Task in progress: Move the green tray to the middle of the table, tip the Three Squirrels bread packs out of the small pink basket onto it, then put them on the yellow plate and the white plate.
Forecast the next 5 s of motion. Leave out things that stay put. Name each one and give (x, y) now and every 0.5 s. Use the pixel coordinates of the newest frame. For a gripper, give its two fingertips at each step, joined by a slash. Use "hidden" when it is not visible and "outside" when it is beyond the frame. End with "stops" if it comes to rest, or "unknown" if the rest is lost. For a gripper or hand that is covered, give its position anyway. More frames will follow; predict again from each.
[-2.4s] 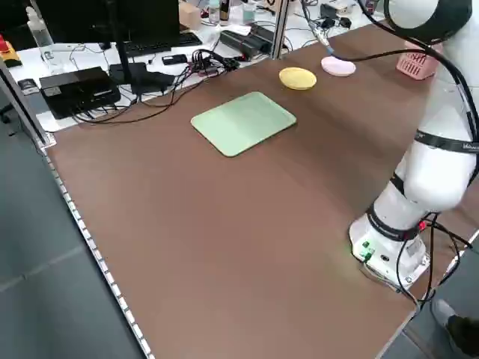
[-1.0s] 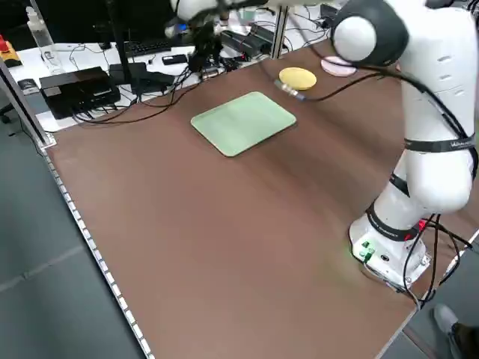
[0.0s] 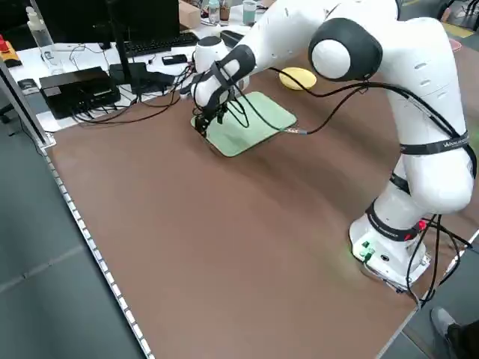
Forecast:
green tray: (243, 123) (242, 124) (252, 124) (279, 125) (306, 126) (327, 121) (343, 113) (360, 105) stops
left gripper: (203, 138)/(207, 132) (206, 142)/(209, 137) (219, 145)/(223, 141) (250, 145)/(253, 141) (280, 146)/(283, 141) (299, 139)/(303, 134) (308, 127)/(315, 121) (318, 116)/(327, 108) (277, 87)/(292, 78) outside outside

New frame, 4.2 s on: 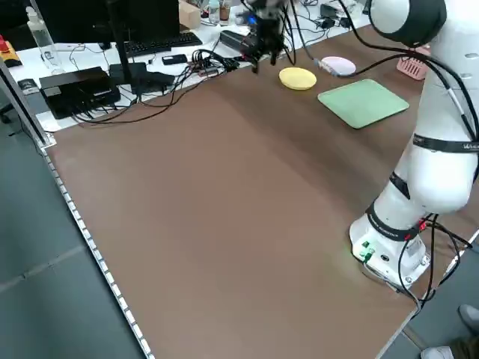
small pink basket: (425, 55) (425, 55) (425, 55) (425, 55) (425, 55) (424, 54) (422, 52) (420, 50) (411, 48) (399, 47) (388, 46)
left gripper: (255, 73)/(274, 64) outside outside outside outside outside outside (260, 14)/(281, 7) (256, 16)/(277, 9) (249, 19)/(271, 11) (243, 21)/(266, 13)
right gripper: outside outside outside (412, 58)/(424, 54) (412, 61)/(420, 57) (412, 60)/(419, 56) (414, 57)/(419, 52) (415, 53)/(420, 49) (409, 46)/(413, 42) (400, 38)/(404, 35) (391, 31)/(395, 27)

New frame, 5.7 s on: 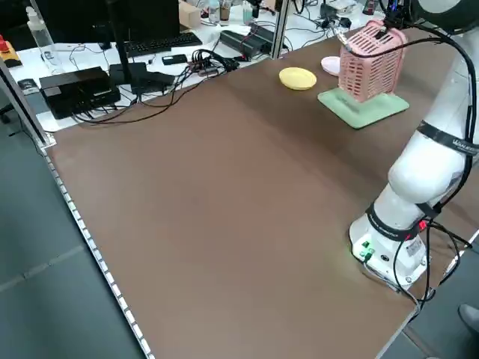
small pink basket: (372, 61) (362, 68) (351, 74) (346, 78) (349, 79) (351, 80) (357, 79) (364, 79) (371, 78) (378, 78) (372, 75)
right gripper: (377, 38)/(381, 34) (371, 44)/(375, 42) (365, 49)/(369, 51) (363, 52)/(367, 55) (366, 52)/(370, 56) (370, 52)/(373, 56) (377, 52)/(380, 56) (384, 51)/(387, 55) (391, 50)/(394, 54) (398, 48)/(400, 52) (393, 47)/(395, 51)

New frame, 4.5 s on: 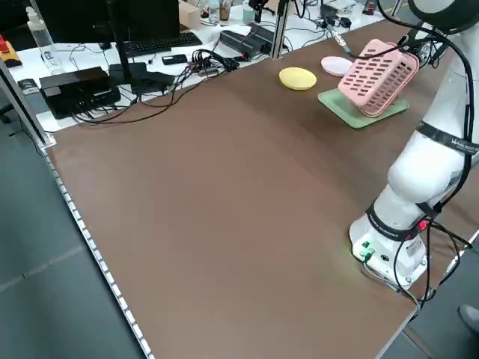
small pink basket: (378, 78) (372, 75) (366, 73) (360, 71) (354, 68) (352, 60) (353, 50) (353, 39) (369, 35) (388, 32) (407, 29)
left gripper: (257, 22)/(280, 16) (258, 22)/(280, 16) (258, 22)/(280, 16) (256, 28)/(278, 21) (250, 42)/(273, 35) (253, 50)/(275, 43) (261, 55)/(283, 47) (269, 59)/(291, 51) (285, 68)/(306, 60) (303, 79)/(322, 70) (321, 89)/(338, 80)
right gripper: (398, 48)/(400, 52) (393, 47)/(395, 51) (387, 46)/(390, 50) (382, 43)/(385, 48) (377, 40)/(380, 44) (374, 31)/(377, 35) (371, 18)/(375, 22) (369, 6)/(372, 9) outside outside outside

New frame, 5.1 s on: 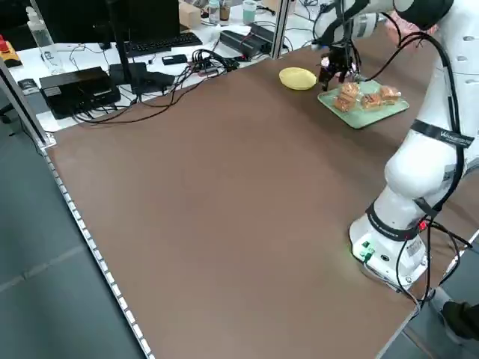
small pink basket: (411, 28) (414, 38) (416, 48) (418, 52) (421, 56) stops
wrapped bread pack: (344, 102) (344, 102) (344, 102) (345, 104) (345, 106) (349, 110) (356, 116) stops
left gripper: (324, 91)/(341, 82) (333, 98)/(347, 90) (343, 105)/(352, 97) (343, 109)/(350, 103) (343, 114)/(348, 109) (347, 119)/(351, 115) (352, 118)/(357, 114) (347, 96)/(358, 91) (342, 80)/(355, 76) (339, 78)/(350, 73) (339, 88)/(345, 84)

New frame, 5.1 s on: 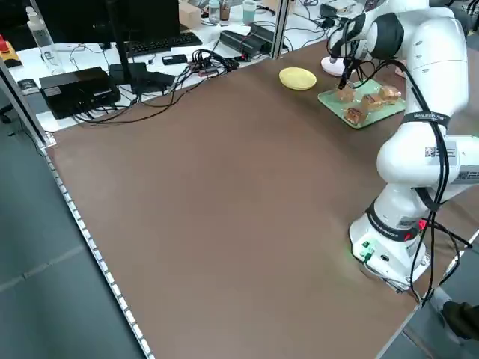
wrapped bread pack: (345, 93) (347, 94) (345, 94) (344, 95) (343, 96) (342, 97) (337, 97) (334, 97) stops
left gripper: (339, 90)/(344, 86) (343, 93)/(347, 89) (336, 95)/(340, 91) (340, 94)/(347, 91) (347, 94)/(356, 90) (354, 93)/(366, 89) (341, 96)/(353, 92) (336, 97)/(348, 93) (349, 96)/(361, 93) (386, 103)/(398, 100) (398, 104)/(409, 100)

